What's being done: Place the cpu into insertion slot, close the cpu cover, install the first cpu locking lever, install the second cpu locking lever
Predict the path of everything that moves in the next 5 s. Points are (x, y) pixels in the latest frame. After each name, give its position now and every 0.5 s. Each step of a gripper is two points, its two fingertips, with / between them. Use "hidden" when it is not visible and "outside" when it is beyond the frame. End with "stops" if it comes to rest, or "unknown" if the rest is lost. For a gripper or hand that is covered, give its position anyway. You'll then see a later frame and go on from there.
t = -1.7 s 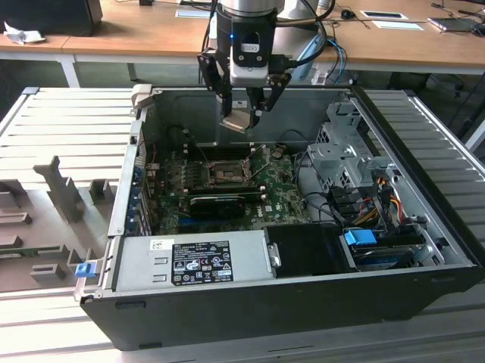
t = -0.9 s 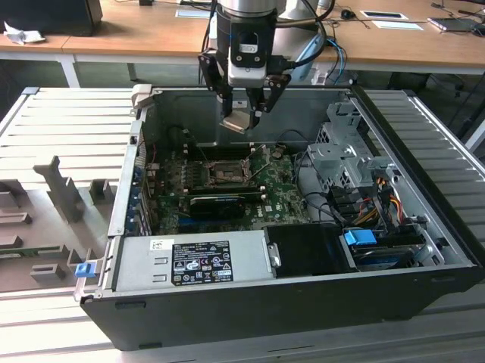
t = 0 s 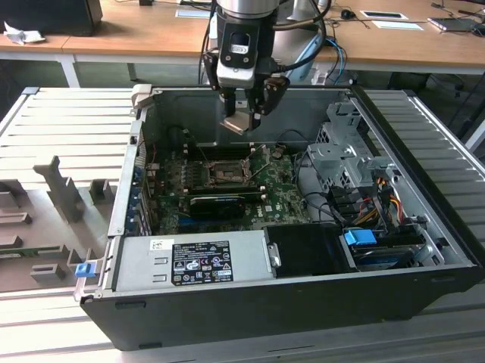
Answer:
gripper: (255, 135)/(233, 125) (255, 136)/(234, 125) (255, 137)/(235, 125) (255, 137)/(236, 125) (255, 138)/(237, 125) (254, 139)/(238, 125) (254, 142)/(239, 127) (254, 143)/(240, 128) (254, 144)/(240, 129) stops

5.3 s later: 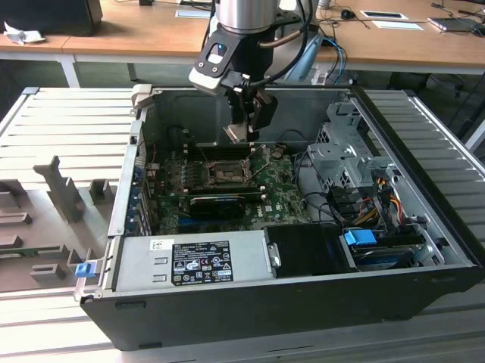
square silver CPU: (239, 132) (239, 133) (239, 135) (239, 136) (239, 137) (239, 138) (239, 139) (238, 140) (236, 141) stops
gripper: (253, 148)/(241, 133) (253, 150)/(241, 134) (253, 152)/(241, 136) (252, 153)/(243, 137) (252, 154)/(243, 138) (252, 155)/(243, 139) (251, 156)/(244, 139) (250, 159)/(244, 142) (246, 160)/(240, 143) stops

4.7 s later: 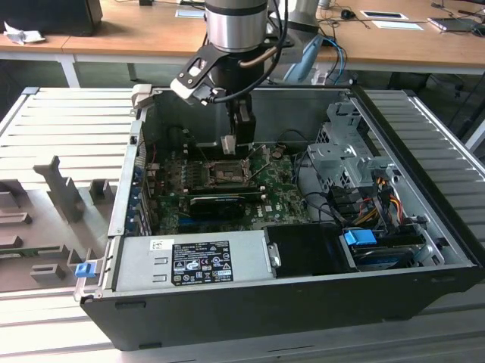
square silver CPU: (235, 143) (235, 146) (235, 148) (235, 151) (234, 153) (232, 157) (229, 160) (229, 164) stops
gripper: (244, 162)/(239, 145) (244, 164)/(239, 147) (243, 167)/(239, 150) (243, 169)/(239, 151) (243, 172)/(239, 155) (238, 175)/(234, 158) (237, 179)/(233, 162) (236, 182)/(233, 165) (236, 186)/(233, 169) stops

